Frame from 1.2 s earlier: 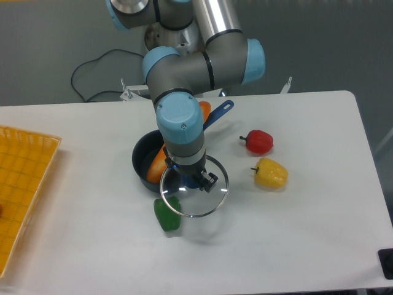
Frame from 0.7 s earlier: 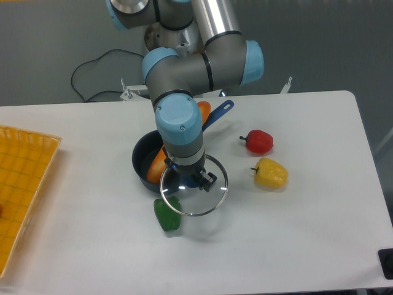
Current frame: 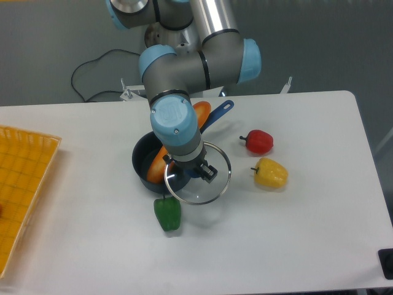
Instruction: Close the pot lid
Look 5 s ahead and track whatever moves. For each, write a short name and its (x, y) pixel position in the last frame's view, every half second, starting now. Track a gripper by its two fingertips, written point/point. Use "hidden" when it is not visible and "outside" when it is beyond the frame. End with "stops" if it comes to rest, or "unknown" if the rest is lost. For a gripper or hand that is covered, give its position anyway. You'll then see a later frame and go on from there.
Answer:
glass pot lid with blue knob: (198, 173) (187, 166) (179, 159) (173, 152) (173, 150) (171, 149) (167, 148) (165, 149) stops
gripper: (203, 173)/(193, 164) (192, 166)/(183, 157) (179, 161)/(170, 151) (174, 153)/(165, 143) (175, 151)/(167, 141) (173, 152)/(165, 142) (169, 151)/(161, 140) (166, 151)/(158, 141) (164, 152)/(156, 142) stops

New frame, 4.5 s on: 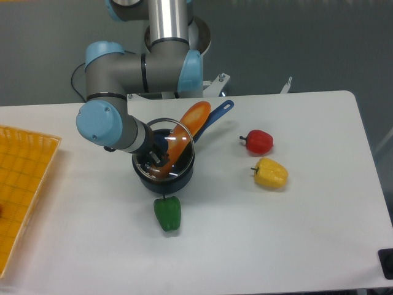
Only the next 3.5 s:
gripper: (163, 153)/(155, 142) (163, 153)/(155, 143) (163, 154)/(155, 143) (167, 156)/(154, 140) (168, 158)/(154, 140) (170, 161)/(151, 137) (169, 162)/(150, 138) (169, 179)/(147, 154)

